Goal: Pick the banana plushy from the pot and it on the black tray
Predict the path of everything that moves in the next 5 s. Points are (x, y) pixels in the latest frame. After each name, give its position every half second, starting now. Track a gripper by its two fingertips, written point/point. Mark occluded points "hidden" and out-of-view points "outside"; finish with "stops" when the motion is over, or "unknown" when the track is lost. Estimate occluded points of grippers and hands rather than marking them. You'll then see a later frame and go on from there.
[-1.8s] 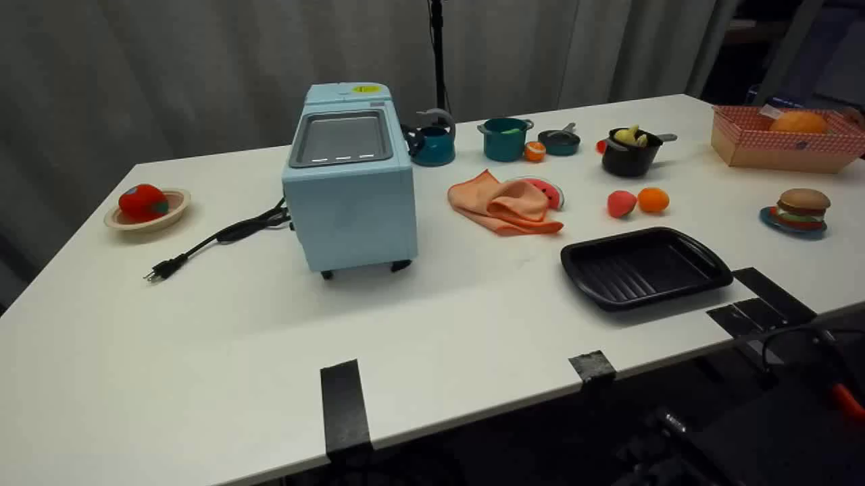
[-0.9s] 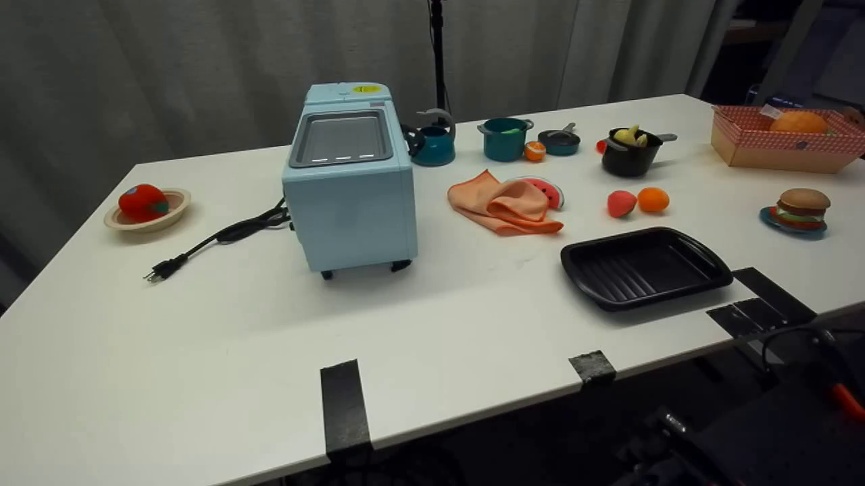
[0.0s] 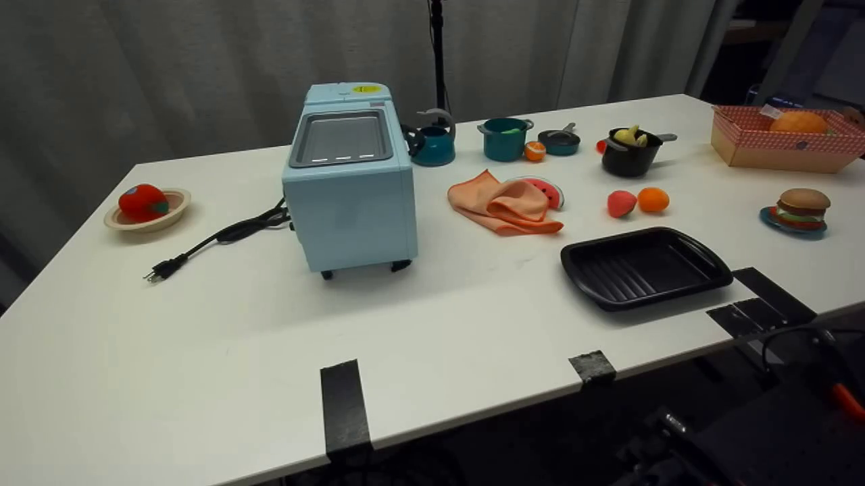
gripper: outside outside outside outside outside outside outside outside outside outside/(675, 4) outside/(672, 6)

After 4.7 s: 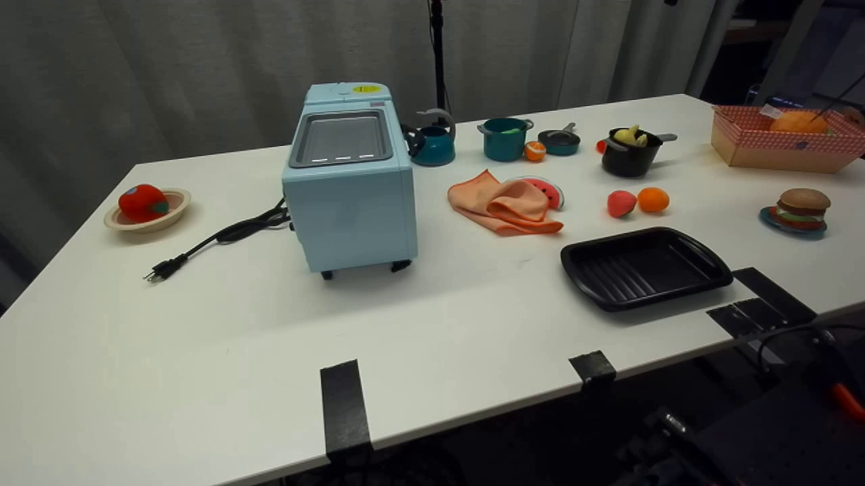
yellow banana plushy: (630, 142) (630, 142) (630, 142) (630, 142) (630, 142) (630, 142) (630, 142) (630, 134) (631, 124) (631, 114) (610, 81)
gripper: outside/(673, 4) (708, 9)/(667, 21) (688, 47)/(650, 59) (675, 78)/(637, 90) (664, 103)/(626, 113) (660, 117)/(622, 126) (656, 129)/(621, 137) (642, 139)/(629, 142) (638, 138)/(636, 138) (638, 105)/(636, 106) (615, 61)/(613, 62)

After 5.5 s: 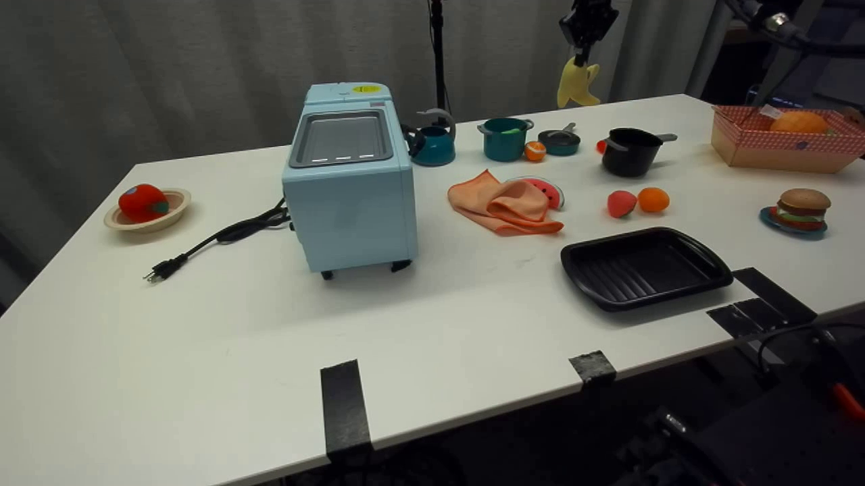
yellow banana plushy: (577, 85) (585, 118) (607, 159) (641, 207) (688, 267) (665, 266) (626, 267) stops
pinkish-red toy peach: (620, 204) (620, 204) (620, 204) (631, 213) (632, 219) hidden hidden (631, 215) stops
gripper: (582, 66)/(581, 66) (591, 98)/(590, 98) (608, 138)/(607, 139) (639, 192)/(639, 194) (692, 267)/(693, 270) (680, 252)/(684, 279) (679, 251)/(684, 286) (659, 220)/(659, 269) (654, 177)/(645, 222) (651, 152)/(638, 196) (652, 139)/(631, 179)

